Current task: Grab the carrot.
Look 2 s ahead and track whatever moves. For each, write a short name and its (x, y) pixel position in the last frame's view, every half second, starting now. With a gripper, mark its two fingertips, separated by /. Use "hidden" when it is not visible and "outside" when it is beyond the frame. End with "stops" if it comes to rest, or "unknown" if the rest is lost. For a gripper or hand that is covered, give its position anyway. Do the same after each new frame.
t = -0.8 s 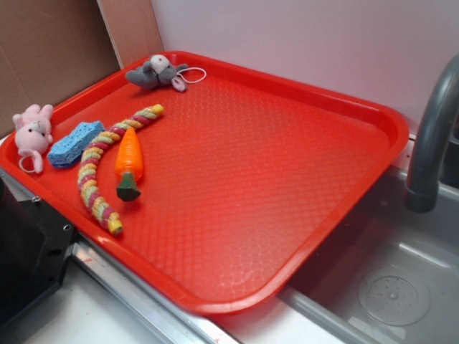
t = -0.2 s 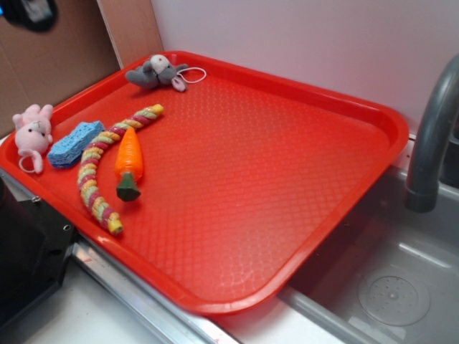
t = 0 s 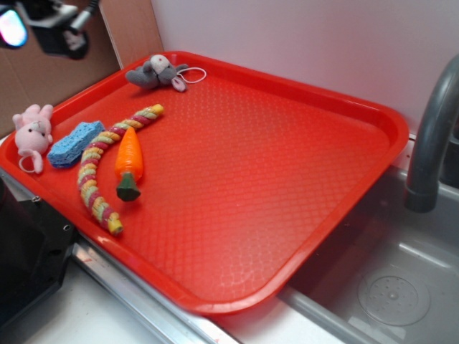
orange toy carrot: (129, 163) (129, 163) (147, 158) (156, 152) (144, 110)
robot's right gripper: (31, 51)/(80, 58) (117, 118)/(169, 122) (117, 178)/(166, 183) (139, 174)/(175, 183) (127, 126)/(152, 137)

